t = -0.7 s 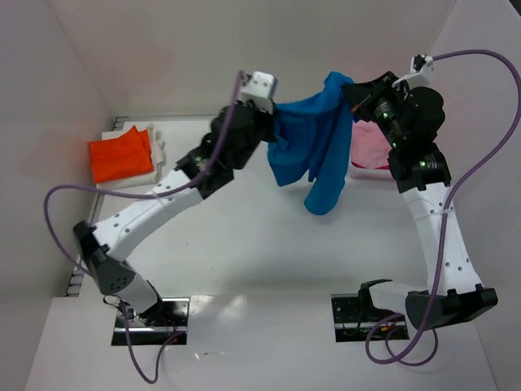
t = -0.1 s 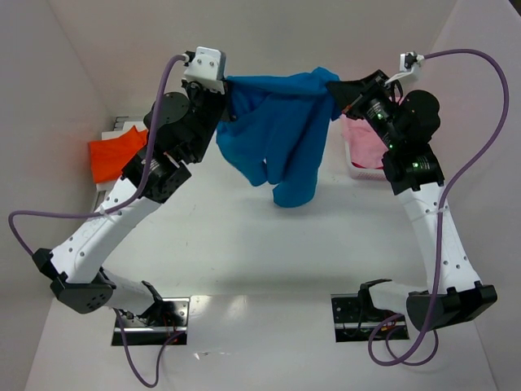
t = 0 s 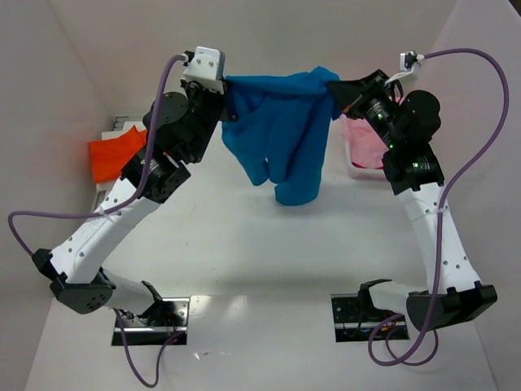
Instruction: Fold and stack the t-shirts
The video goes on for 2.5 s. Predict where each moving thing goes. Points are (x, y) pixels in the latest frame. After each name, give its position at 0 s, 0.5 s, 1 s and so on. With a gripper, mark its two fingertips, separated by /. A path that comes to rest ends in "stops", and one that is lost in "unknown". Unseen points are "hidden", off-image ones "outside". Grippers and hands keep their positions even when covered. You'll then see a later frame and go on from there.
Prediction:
blue t-shirt: (281, 128) (267, 132) (252, 136) (244, 143) (249, 164) (254, 185)
robot's left gripper: (228, 77)/(228, 77) (197, 62)/(197, 62) (186, 98)/(186, 98) (174, 120)/(174, 120) (234, 163)/(234, 163) (214, 172)/(214, 172)
robot's right gripper: (330, 81)/(331, 82) (313, 70)/(313, 70) (301, 64)/(301, 64) (273, 74)/(273, 74) (317, 104)/(317, 104) (248, 104)/(248, 104)

